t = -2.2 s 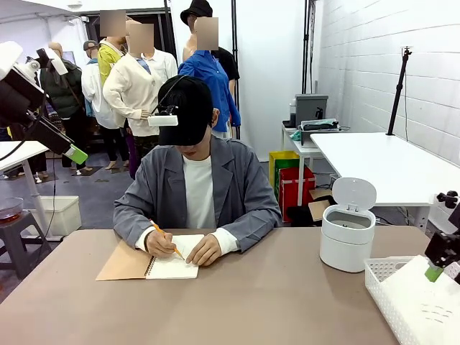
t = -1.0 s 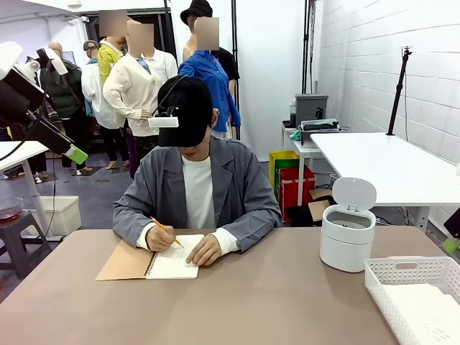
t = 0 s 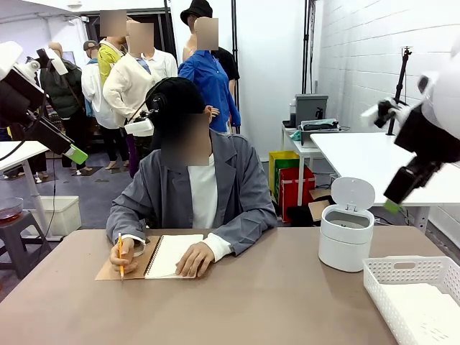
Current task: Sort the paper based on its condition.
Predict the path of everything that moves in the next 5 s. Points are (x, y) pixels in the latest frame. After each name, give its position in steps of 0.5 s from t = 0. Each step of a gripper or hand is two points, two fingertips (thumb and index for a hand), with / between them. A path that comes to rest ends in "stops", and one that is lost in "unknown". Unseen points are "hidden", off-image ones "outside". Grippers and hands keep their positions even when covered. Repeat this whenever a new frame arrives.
white notebook sheet: (176, 255) (190, 253) (197, 249) (169, 236) (161, 229) (234, 235) (255, 261) (252, 200) (261, 198) stops
orange pencil: (121, 257) (127, 257) (138, 254) (141, 241) (137, 241) (134, 238) (136, 238) (135, 239) (137, 238) (137, 238) (147, 238)
black cap with mounted camera: (175, 114) (175, 115) (174, 116) (172, 118) (170, 119) (170, 122) (172, 120) (173, 114) (174, 105) (174, 99) (174, 103)
hand on the left: (126, 252)/(126, 262) (131, 254)/(131, 265) (145, 248)/(145, 264) (145, 231)/(156, 247) (142, 229)/(152, 241) (142, 232)/(140, 239) (142, 232)/(142, 240) (141, 233)/(143, 241) (140, 233)/(145, 241) (137, 231)/(146, 240) (149, 235)/(156, 243)
hand on the right: (177, 264)/(177, 273) (202, 255)/(200, 265) (219, 248)/(215, 256) (197, 231)/(190, 247) (182, 221)/(169, 241) (238, 221)/(227, 233) (251, 247)/(239, 240) (249, 203)/(235, 214) (255, 203)/(240, 211) stops
robot's right gripper: (412, 181)/(385, 204) (342, 140)/(321, 163) (294, 137)/(274, 152) (280, 138)/(259, 149) (281, 138)/(260, 150) (281, 138)/(260, 150) (280, 138)/(259, 149) (279, 138)/(258, 148) (279, 138)/(258, 148) (280, 139)/(258, 149) (288, 152)/(263, 153)

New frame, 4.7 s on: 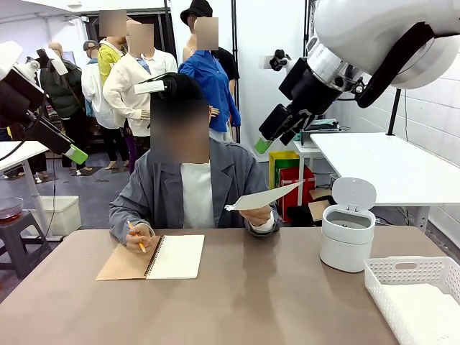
white notebook sheet: (263, 198) (264, 199) (265, 199) (265, 199) (265, 198) (266, 197) (265, 195) (263, 192) (279, 191) (322, 195) (371, 205)
orange pencil: (137, 237) (154, 239) (161, 240) (161, 240) (162, 240) (165, 239) (165, 238) (164, 237) (163, 235) (164, 234) (158, 233)
black cap with mounted camera: (174, 97) (174, 107) (174, 112) (174, 112) (174, 112) (175, 113) stops
hand on the left: (137, 230)/(146, 239) (157, 238)/(163, 246) (165, 241)/(170, 248) (164, 241)/(169, 248) (166, 240)/(171, 248) (169, 240)/(174, 247) (170, 239)/(174, 246) (169, 237)/(173, 244) (169, 236)/(173, 243) (170, 234)/(174, 241) (163, 233)/(167, 240)
hand on the right: (257, 202)/(241, 211) (257, 203)/(241, 212) (258, 203)/(242, 213) (258, 203)/(242, 213) (258, 203)/(242, 212) (258, 202)/(243, 212) (258, 202)/(243, 212) (258, 202)/(243, 212) (245, 212)/(232, 221) (213, 235)/(206, 245) (194, 241)/(192, 251)
robot's right gripper: (282, 144)/(258, 151) (296, 164)/(269, 160) (308, 200)/(277, 185) (303, 207)/(274, 185) (300, 210)/(273, 186) (282, 213)/(260, 185) (271, 204)/(262, 189) (266, 198)/(265, 198) (267, 189)/(267, 189) (295, 185)/(294, 185) (359, 191)/(359, 190)

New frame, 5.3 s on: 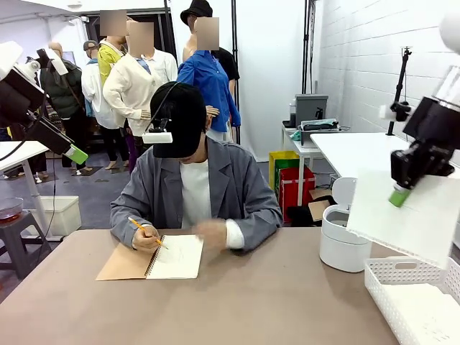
white notebook sheet: (406, 217) (433, 236) (433, 238) (433, 249) (433, 259) (429, 259) (427, 265) (427, 277) (431, 294) (433, 304) (429, 313)
white notebook sheet: (176, 256) (176, 256) (176, 256) (176, 256) (176, 256) (176, 256) (176, 256) (176, 256) (176, 254) (176, 252) (178, 246)
orange pencil: (149, 234) (142, 231) hidden hidden hidden hidden hidden (139, 246) (140, 249) (142, 252) (142, 253)
black cap with mounted camera: (178, 119) (183, 124) (189, 135) (193, 134) (194, 135) (194, 137) (191, 133) (190, 127) (191, 124) (190, 125) (188, 129)
hand on the left: (152, 233)/(157, 240) (146, 230)/(150, 237) (173, 181)/(179, 183) (181, 161)/(189, 157) (180, 163)/(187, 161) (177, 165)/(185, 161) (174, 164)/(180, 155) (154, 214)/(158, 216) (146, 250)/(147, 261) (150, 252)/(147, 264) (149, 254)/(144, 266)
hand on the right: (193, 229)/(196, 239) (203, 147)/(197, 144) (206, 169)/(207, 161) (211, 163)/(215, 150) (214, 161)/(216, 150) (219, 146)/(218, 132) (221, 137)/(219, 124) (194, 212)/(197, 218) (181, 259)/(181, 271) (187, 255)/(183, 265) (195, 249)/(190, 258)
robot's right gripper: (395, 205)/(395, 205) (429, 229)/(429, 229) (429, 231)/(429, 231) (430, 244)/(430, 244) (431, 256)/(430, 256) (423, 256)/(423, 256) (419, 257)/(419, 257) (421, 270)/(420, 270) (426, 279)/(418, 278) (443, 279)/(413, 276) outside/(429, 269)

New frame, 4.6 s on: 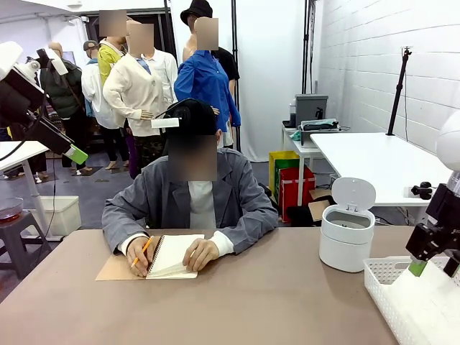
white notebook sheet: (433, 305) (428, 316) stops
white notebook sheet: (176, 252) (179, 244) (195, 239) (182, 231) (172, 219) (173, 211) (182, 208) (191, 205) (195, 207) (214, 209) (257, 231)
orange pencil: (142, 252) (142, 253) (144, 247) (151, 238) (159, 229) (167, 221) (175, 215) (183, 208) (184, 204) (173, 203) (157, 207)
black cap with mounted camera: (189, 126) (188, 129) (191, 130) (195, 128) (199, 125) (200, 123) (200, 122) (200, 121) (198, 121) (194, 122) (190, 123)
hand on the left: (150, 253)/(147, 265) (148, 254)/(144, 266) (149, 248)/(149, 259) (155, 234)/(169, 245) (160, 222)/(176, 231) (167, 213)/(182, 220) (177, 204)/(189, 210) (187, 196)/(195, 201) (181, 190)/(191, 202) (173, 187)/(178, 199) (161, 193)/(159, 203)
hand on the right: (188, 254)/(184, 265) (197, 247)/(191, 256) (217, 241)/(213, 244) (202, 232)/(196, 238) (185, 215)/(177, 220) (183, 204)/(176, 204) (190, 198)/(188, 193) (198, 192)/(199, 181) (198, 190)/(197, 185) (210, 195)/(208, 201) (240, 222)/(250, 228)
robot's right gripper: (448, 277)/(415, 275) outside/(431, 267) outside/(431, 267) (438, 234)/(407, 244) (371, 200)/(350, 212) (330, 177)/(314, 188) (308, 162)/(290, 170) stops

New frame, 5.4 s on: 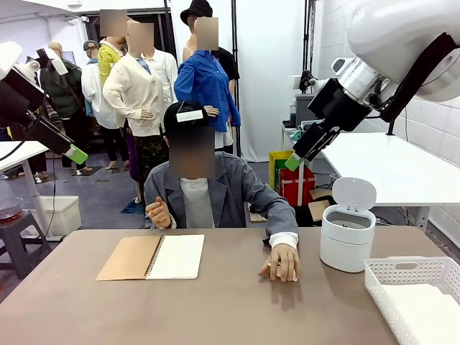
orange pencil: (154, 211) (154, 220) (155, 228) (155, 235) (161, 238) (169, 237) stops
black cap with mounted camera: (188, 124) (192, 131) (196, 139) (198, 145) (192, 159) (193, 161) stops
hand on the left: (158, 198)/(155, 206) (160, 211)/(160, 220) (162, 225)/(165, 234) (162, 236)/(168, 245) (167, 236)/(173, 246) (173, 236)/(179, 245) (175, 237)/(180, 245) stops
hand on the right: (259, 274)/(273, 279) (238, 261)/(245, 267) (217, 248)/(216, 254) (201, 237)/(193, 245) stops
robot's right gripper: (306, 161)/(289, 168) (307, 166)/(289, 174) (308, 200)/(287, 212) (304, 227)/(284, 240) (306, 238)/(285, 255) (306, 237)/(285, 255) (308, 245)/(285, 263) (300, 254)/(278, 272) (291, 267)/(268, 283) (290, 270)/(268, 285) (289, 271)/(271, 283)

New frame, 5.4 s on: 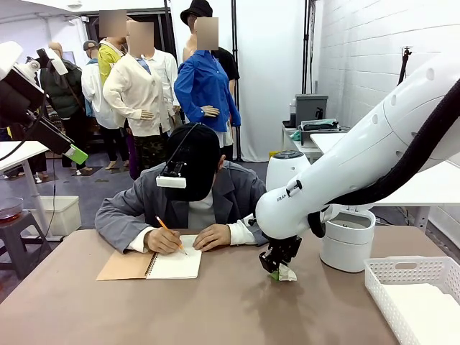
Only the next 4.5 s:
white notebook sheet: (283, 272) (282, 270) (279, 254) (281, 215) (287, 168) (310, 156) (335, 176) (348, 186) stops
robot's right gripper: (283, 274)/(274, 280) (282, 273)/(274, 279) (274, 260)/(266, 265) (280, 217)/(273, 220) (284, 174)/(277, 177) (307, 160)/(301, 165) (334, 179)/(328, 184) (346, 188)/(340, 194) (346, 188)/(340, 194) (349, 184)/(338, 196)

